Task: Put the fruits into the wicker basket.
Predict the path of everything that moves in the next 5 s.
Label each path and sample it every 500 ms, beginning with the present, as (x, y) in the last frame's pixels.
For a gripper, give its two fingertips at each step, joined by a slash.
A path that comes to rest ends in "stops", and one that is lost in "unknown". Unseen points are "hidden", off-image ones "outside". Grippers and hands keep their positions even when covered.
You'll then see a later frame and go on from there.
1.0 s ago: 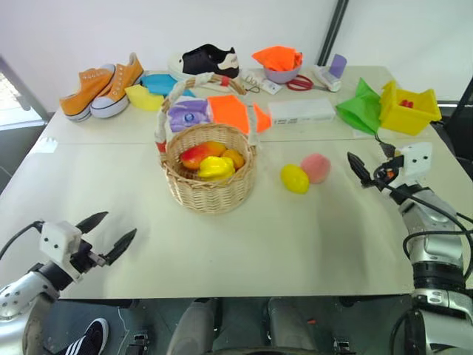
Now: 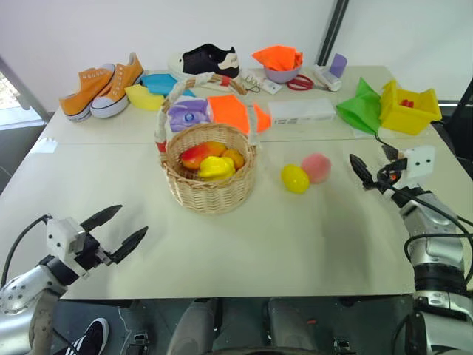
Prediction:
pink peach: (316, 168) (316, 168) (317, 167) (318, 167) (331, 156) (273, 156) (211, 145) (189, 162) (186, 167) stops
yellow lemon: (295, 179) (295, 179) (295, 179) (292, 181) (298, 179) (296, 178) (296, 178) (296, 178) (299, 177) (299, 172) (261, 147)
left gripper: (123, 205)/(149, 226) (149, 197)/(170, 227) (152, 197)/(174, 227) (154, 198)/(176, 228) (153, 198)/(175, 227) (149, 189)/(171, 216) (151, 188)/(175, 214) (162, 202)/(181, 232) (179, 203)/(195, 236) (176, 205)/(193, 237) (166, 197)/(184, 227)
right gripper: (350, 154)/(381, 144) (321, 163)/(347, 148) (309, 169)/(333, 156) (305, 174)/(326, 161) (318, 164)/(337, 153) (264, 172)/(280, 154) (199, 157)/(219, 132) (243, 168)/(262, 142) (276, 177)/(299, 159) (284, 177)/(300, 161) (248, 160)/(263, 140)

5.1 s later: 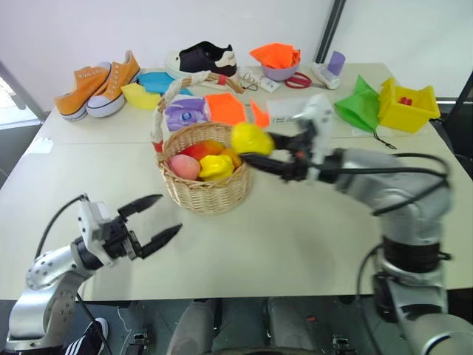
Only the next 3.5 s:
pink peach: (186, 167) (184, 168) (184, 168) (184, 168) (247, 158) (338, 146) (364, 146) (362, 146)
yellow lemon: (251, 141) (203, 158) (202, 159) (202, 159) (266, 159) (357, 159) (385, 158) (384, 158)
wicker basket: (209, 159) (209, 159) (209, 159) (209, 159) (276, 152) (371, 147) (394, 150) (392, 151)
red-orange mango: (202, 155) (202, 155) (202, 155) (202, 155) (265, 147) (355, 139) (381, 144) (381, 144)
yellow bell pepper: (218, 167) (218, 167) (218, 167) (218, 167) (283, 162) (375, 157) (400, 161) (400, 162)
small orange fruit: (233, 159) (233, 159) (233, 159) (233, 159) (295, 156) (385, 154) (409, 161) (408, 161)
left gripper: (163, 195)/(183, 224) (157, 194)/(179, 219) (163, 192)/(183, 219) (159, 186)/(181, 210) (167, 180)/(187, 204) (181, 172)/(198, 197) (191, 170)/(206, 194) (194, 173)/(209, 197)
right gripper: (238, 155)/(254, 135) (187, 153)/(210, 129) (262, 169)/(284, 147) (238, 130)/(260, 118) (312, 133)/(323, 125) (412, 150)/(424, 139) (440, 151)/(453, 143) (434, 142)/(467, 141)

